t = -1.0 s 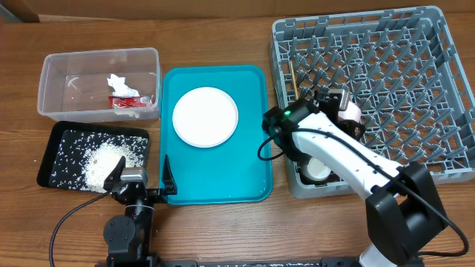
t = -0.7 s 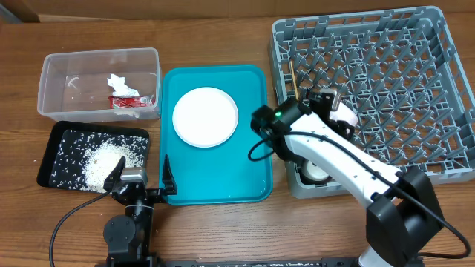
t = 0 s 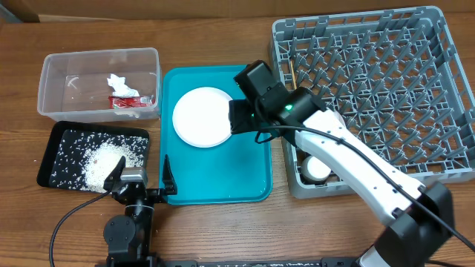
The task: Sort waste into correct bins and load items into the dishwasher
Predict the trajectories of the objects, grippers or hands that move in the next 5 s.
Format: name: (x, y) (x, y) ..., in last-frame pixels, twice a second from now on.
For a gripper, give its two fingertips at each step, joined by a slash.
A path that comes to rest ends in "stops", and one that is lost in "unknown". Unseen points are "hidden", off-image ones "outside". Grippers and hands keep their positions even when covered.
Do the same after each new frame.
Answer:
pale pink plate: (206, 117) (198, 122) (232, 103) (334, 40) (357, 58) (347, 75) stops
robot's right gripper: (231, 117)/(250, 116) (232, 132)/(233, 132) (273, 103)/(273, 103) (379, 59)/(379, 59) (374, 64)/(375, 64) (334, 70)/(360, 67) (247, 107)/(288, 96) (305, 114)/(350, 101) (331, 147)/(373, 134) (311, 169)/(344, 150) (307, 171)/(339, 152)

